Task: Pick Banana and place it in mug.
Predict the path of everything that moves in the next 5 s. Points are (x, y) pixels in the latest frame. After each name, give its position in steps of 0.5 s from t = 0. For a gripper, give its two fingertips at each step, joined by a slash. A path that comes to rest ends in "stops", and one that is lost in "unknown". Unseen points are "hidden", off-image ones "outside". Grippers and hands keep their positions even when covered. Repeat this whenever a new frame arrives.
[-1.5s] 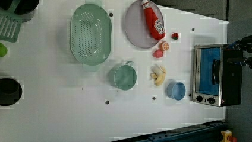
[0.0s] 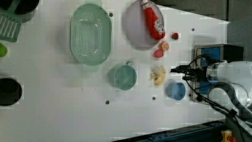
peeled toy banana: (159, 76) (158, 77) (158, 79) (160, 78) (193, 76) (217, 74) (160, 91) (138, 92) (127, 81) (122, 78) (122, 78)
black robot gripper: (171, 71)/(174, 72) (162, 73)/(166, 74) (154, 75)/(158, 76) (156, 74)/(159, 75) (187, 71)/(190, 74) (211, 68)/(215, 72) (154, 86)/(160, 90) (133, 86)/(139, 91) (131, 78)/(142, 88) (160, 70)/(175, 84) (219, 62)/(227, 84)

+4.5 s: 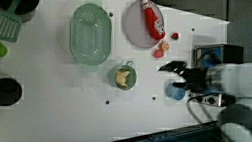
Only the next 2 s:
black robot gripper: (158, 71)/(172, 84) (218, 62)/(226, 84) (238, 72)/(248, 91) (236, 71)/(246, 90) (236, 71)/(246, 90)

